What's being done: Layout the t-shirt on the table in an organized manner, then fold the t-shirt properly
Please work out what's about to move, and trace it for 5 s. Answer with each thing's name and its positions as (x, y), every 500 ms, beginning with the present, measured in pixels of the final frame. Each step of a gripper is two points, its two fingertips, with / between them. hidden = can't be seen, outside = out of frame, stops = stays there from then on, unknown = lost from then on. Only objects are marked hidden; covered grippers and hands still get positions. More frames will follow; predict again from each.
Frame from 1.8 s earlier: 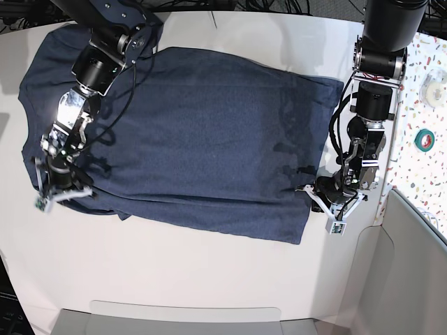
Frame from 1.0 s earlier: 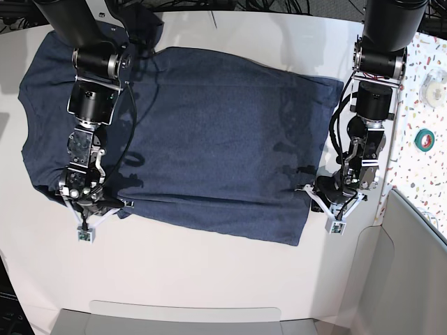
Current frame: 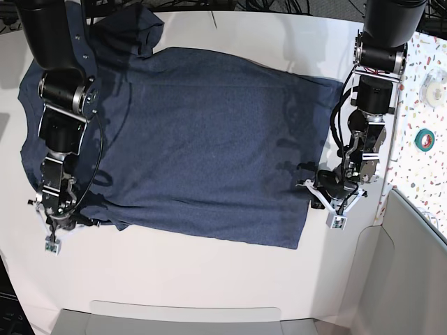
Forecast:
robot's left gripper: (315, 203)/(312, 202) (316, 202)/(313, 201) (316, 202)/(313, 201) (316, 197)/(313, 197) (316, 192)/(314, 192) (319, 195)/(317, 194) (298, 212)/(295, 212) (285, 216)/(283, 216) (220, 206)/(218, 205) (223, 189)/(221, 188) (229, 182)/(228, 181)
robot's right gripper: (70, 220)/(70, 220) (83, 234)/(83, 234) (106, 204)/(106, 204) (104, 213)/(104, 213) (70, 212)/(70, 212) (94, 218)/(94, 218) (99, 214)/(99, 214) (99, 211)/(99, 211) (99, 211)/(99, 211) (99, 210)/(99, 210) (94, 218)/(94, 218)

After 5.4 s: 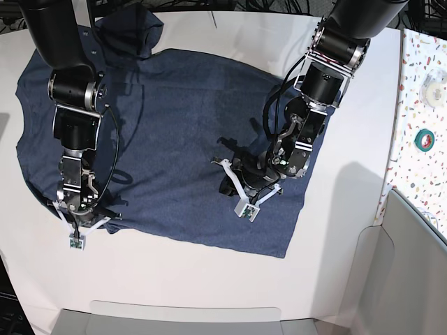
blue t-shirt: (169, 140) (169, 140) (168, 140) (168, 140) (168, 140) (168, 140) (173, 140) (181, 139) (187, 139) stops
robot's left gripper: (230, 182)/(228, 181) (239, 174)/(237, 173) (241, 168)/(240, 167) (244, 167)/(242, 167) (244, 167)/(242, 167) (244, 167)/(242, 167) (267, 181)/(261, 179) (285, 177)/(275, 174) (300, 154)/(299, 153) (302, 144)/(301, 144) (301, 136)/(300, 135)
robot's right gripper: (91, 214)/(91, 214) (83, 214)/(83, 214) (38, 212)/(38, 212) (101, 220)/(101, 220) (99, 219)/(99, 219) (90, 250)/(90, 250) (81, 228)/(81, 228) (54, 158)/(54, 158) (59, 129)/(59, 129) stops

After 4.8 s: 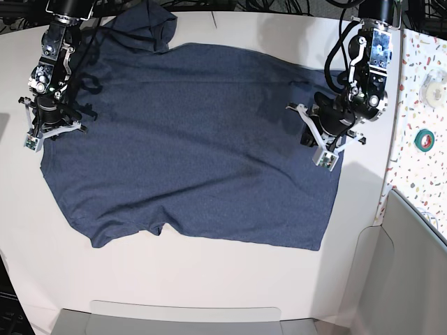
blue t-shirt: (187, 139) (187, 139) (187, 139) (183, 146) (177, 155) (173, 162) stops
robot's left gripper: (301, 141)/(300, 140) (300, 130)/(299, 130) (300, 130)/(299, 130) (294, 137)/(293, 136) (285, 158)/(284, 158) (277, 173)/(276, 172) (279, 171)/(271, 169) (284, 170)/(275, 167) (293, 157)/(284, 154) (293, 152)/(284, 149) (293, 149)/(284, 146)
robot's right gripper: (59, 130)/(59, 130) (59, 130)/(59, 130) (59, 130)/(59, 130) (53, 143)/(53, 143) (43, 154)/(43, 154) (40, 173)/(40, 173) (22, 190)/(22, 190) (8, 169)/(6, 167) (15, 151)/(13, 150) (18, 148)/(16, 146) (19, 143)/(17, 142)

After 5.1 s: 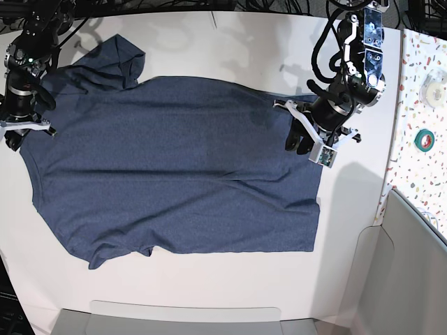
robot's left gripper: (293, 149)/(284, 146) (293, 148)/(284, 145) (300, 143)/(291, 141) (299, 142)/(291, 139) (299, 142)/(290, 139) (291, 144)/(282, 140) (289, 122)/(280, 118) (287, 122)/(278, 118) (287, 118)/(279, 114) (287, 115)/(279, 111) (289, 120)/(281, 116)
robot's right gripper: (20, 141)/(18, 140) (22, 138)/(20, 136) (22, 137)/(20, 135) (22, 137)/(20, 135) (32, 142)/(30, 141) (29, 139)/(29, 139) (17, 100)/(17, 100) (38, 38)/(37, 35) (91, 55)/(90, 53) (98, 51)/(97, 49) (99, 55)/(98, 53)

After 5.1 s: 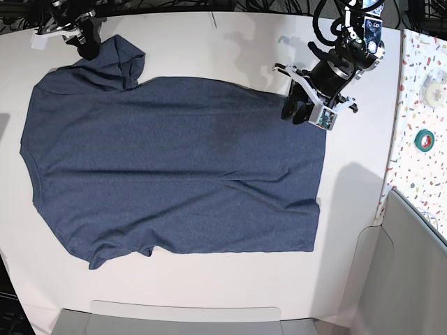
blue t-shirt: (172, 163) (171, 159) (170, 155) (169, 152) (169, 150) stops
robot's left gripper: (289, 120)/(281, 116) (339, 129)/(330, 126) (344, 115)/(331, 109) (360, 107)/(348, 107) (333, 99)/(322, 100) (317, 90)/(309, 92) (325, 77)/(317, 79) (316, 68)/(308, 69) (304, 63)/(296, 63) (304, 59)/(296, 59) (291, 54)/(283, 53)
robot's right gripper: (98, 53)/(98, 53) (87, 45)/(87, 45) (82, 45)/(82, 45) (75, 43)/(75, 43) stops

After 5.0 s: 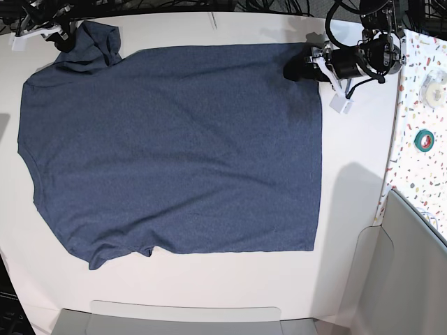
blue t-shirt: (170, 148) (171, 146) (172, 146) (172, 146) (173, 156) (173, 172) stops
robot's left gripper: (291, 54)/(283, 53) (288, 49)/(288, 49) (289, 48)/(289, 48) (294, 53)/(293, 53) (285, 107)/(285, 106) (286, 122)/(286, 122) (286, 125)/(286, 125) (291, 125)/(281, 124) (325, 152)/(315, 154) (327, 138)/(317, 140) (326, 139)/(317, 141)
robot's right gripper: (75, 45)/(75, 44) (76, 41)/(76, 41) (78, 28)/(78, 28) (67, 65)/(67, 65) (58, 121)/(58, 121) (65, 147)/(65, 147) (86, 151)/(85, 151) (88, 150)/(75, 145) (82, 153)/(69, 148) (43, 110)/(37, 106) (47, 114)/(47, 114)

